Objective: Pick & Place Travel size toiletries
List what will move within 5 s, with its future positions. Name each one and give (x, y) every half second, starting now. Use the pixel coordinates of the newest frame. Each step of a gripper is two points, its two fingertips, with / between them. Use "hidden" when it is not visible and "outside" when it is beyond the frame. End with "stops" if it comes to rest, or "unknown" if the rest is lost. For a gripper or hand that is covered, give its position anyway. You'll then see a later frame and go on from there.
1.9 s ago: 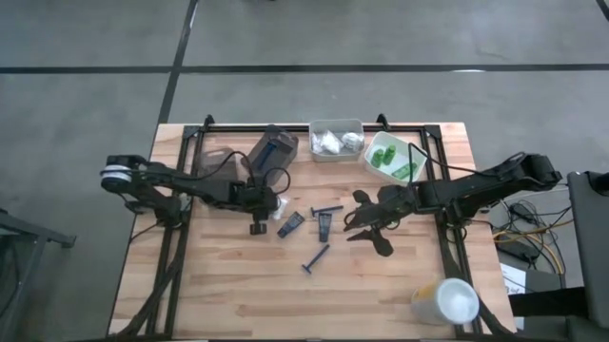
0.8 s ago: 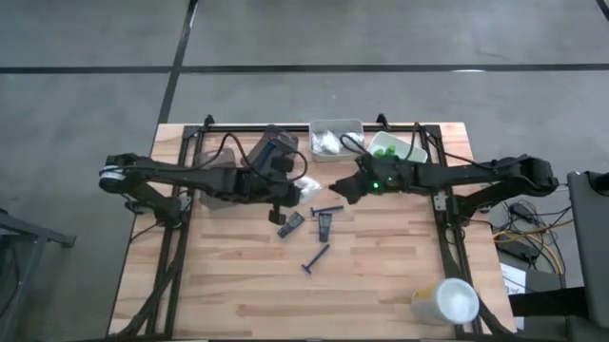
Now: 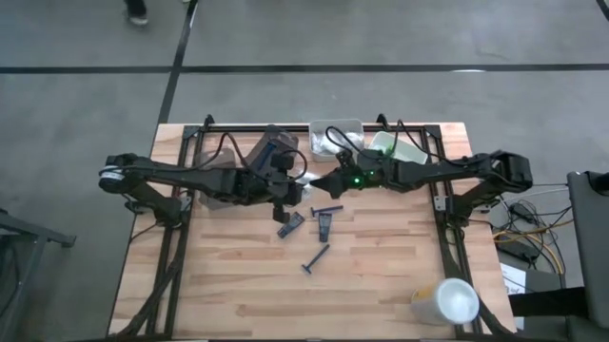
white plastic-wrapped packet: (306, 184) (307, 184) (313, 179) (327, 151) (332, 141) (329, 142) (330, 143) stops
robot's left gripper: (305, 185)/(305, 185) (305, 184)/(305, 186) (300, 180)/(301, 193) (288, 176)/(290, 189) (283, 178)/(285, 191) (283, 178)/(285, 191) (282, 178)/(284, 191) (282, 179)/(284, 191) (282, 179)/(285, 192) (282, 186)/(286, 198) (285, 203)/(286, 216)
robot's right gripper: (310, 182)/(313, 180) (313, 182)/(313, 182) (317, 179)/(318, 179) (333, 156)/(334, 156) (344, 139)/(345, 139) (339, 134)/(340, 133) (339, 142)/(340, 140) (335, 151)/(340, 145) (336, 144)/(346, 134) (349, 154)/(358, 144) (357, 179)/(362, 172)

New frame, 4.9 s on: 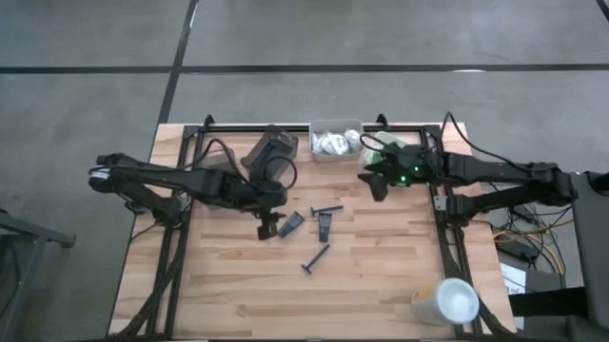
blue disposable razor: (326, 210) (326, 210) (326, 210) hidden hidden hidden (326, 203) (332, 198) (344, 187) (338, 182) (330, 179)
robot's left gripper: (285, 202)/(286, 215) (286, 206)/(288, 218) (286, 206)/(288, 218) (286, 206)/(288, 218) (286, 206)/(288, 218) (285, 206)/(288, 218) (286, 200)/(288, 213) (298, 193)/(299, 206) (324, 190)/(326, 204) (328, 179)/(330, 191) (328, 180)/(330, 189)
robot's right gripper: (358, 176)/(364, 168) (349, 200)/(353, 191) (333, 215)/(333, 204) (320, 216)/(318, 208) (317, 215)/(316, 210) (315, 214)/(315, 213) (318, 206)/(318, 205) (326, 205)/(325, 203) (333, 187)/(333, 186) (331, 182)/(331, 181) (312, 181)/(312, 179)

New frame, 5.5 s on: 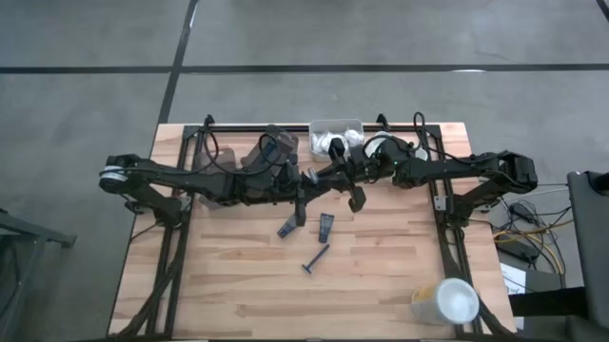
blue disposable razor: (321, 175) (319, 172) (303, 166) (300, 165) (300, 170) (300, 175) (291, 175) (280, 157) hidden hidden hidden
robot's left gripper: (328, 183)/(329, 185) (324, 179)/(325, 180) (306, 162)/(307, 164) (299, 153)/(299, 155) (298, 149)/(298, 151) (303, 150)/(303, 152) (302, 148)/(302, 149) (291, 148)/(291, 150) (280, 147)/(281, 148) (283, 154)/(284, 155) (278, 158)/(279, 159)
robot's right gripper: (313, 180)/(312, 179) (313, 178)/(312, 174) (323, 176)/(320, 165) (316, 163)/(315, 159) (310, 175)/(309, 173) (303, 173)/(304, 174) (297, 173)/(297, 174) (312, 158)/(313, 156) (344, 145)/(345, 142) (354, 145)/(354, 144) (352, 151)/(353, 149)

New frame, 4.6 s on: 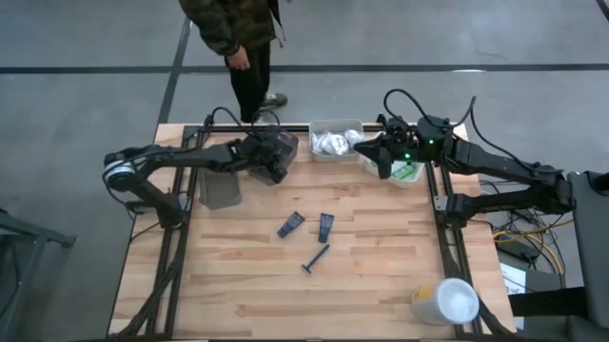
robot's left gripper: (281, 155)/(283, 156) (277, 157)/(279, 159) (272, 157)/(278, 162) (279, 145)/(285, 152) (287, 168)/(292, 178) (291, 209)/(293, 221) (297, 234)/(297, 246) (291, 252)/(290, 264) (288, 258)/(286, 271) stops
robot's right gripper: (353, 147)/(354, 146) (352, 151)/(353, 149) (352, 151)/(354, 148) (357, 153)/(358, 149) (368, 164)/(370, 159) (368, 205)/(367, 198) (358, 253)/(355, 247) (332, 277)/(328, 269) (316, 275)/(308, 264) (317, 263)/(311, 256) (317, 262)/(315, 260)

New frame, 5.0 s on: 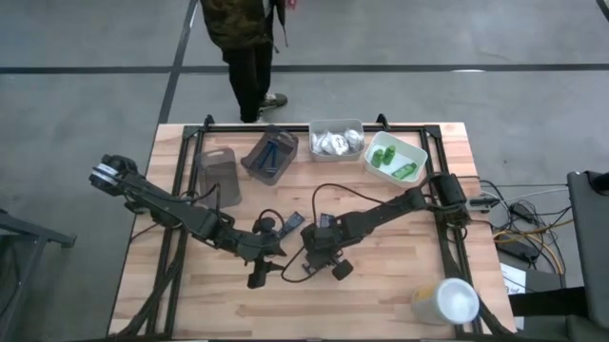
blue disposable razor: (316, 258) (320, 262) (319, 231) (318, 199) (313, 183) (310, 175) (310, 172) stops
robot's left gripper: (286, 258)/(285, 270) (279, 250)/(277, 262) (274, 235)/(272, 248) (283, 204)/(286, 217) (286, 164)/(292, 175) (297, 160)/(301, 172) (302, 162)/(305, 173) (296, 162)/(297, 174) (304, 159)/(306, 170) (305, 156)/(307, 167) (308, 161)/(309, 164)
robot's right gripper: (317, 262)/(315, 260) (321, 268)/(320, 267) (325, 253)/(324, 252) (319, 206)/(318, 204) (307, 189)/(307, 187) (307, 177)/(307, 175) (307, 172)/(306, 170) (308, 172)/(308, 170) (308, 171)/(307, 169) (304, 174)/(304, 172) (304, 175)/(303, 172)

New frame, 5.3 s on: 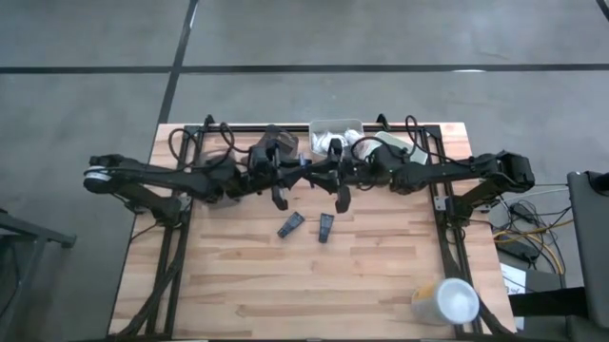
blue disposable razor: (306, 170) (302, 163) (289, 143) (273, 150) (268, 154) (267, 156) (267, 156) hidden (267, 156) stops
robot's left gripper: (309, 160)/(309, 162) (306, 153)/(306, 155) (294, 133)/(296, 134) (274, 123)/(276, 124) (277, 140)/(279, 141) (270, 146)/(275, 149) (278, 139)/(286, 145) (289, 157)/(294, 168) (294, 200)/(297, 211) (292, 219)/(296, 228) (289, 223)/(293, 231)
robot's right gripper: (303, 175)/(303, 169) (303, 172)/(305, 159) (308, 173)/(311, 155) (314, 161)/(317, 148) (315, 160)/(318, 150) (317, 166)/(320, 157) (316, 169)/(318, 158) (326, 186)/(327, 175) (331, 206)/(331, 196) (331, 211)/(331, 202) (331, 211)/(331, 204)

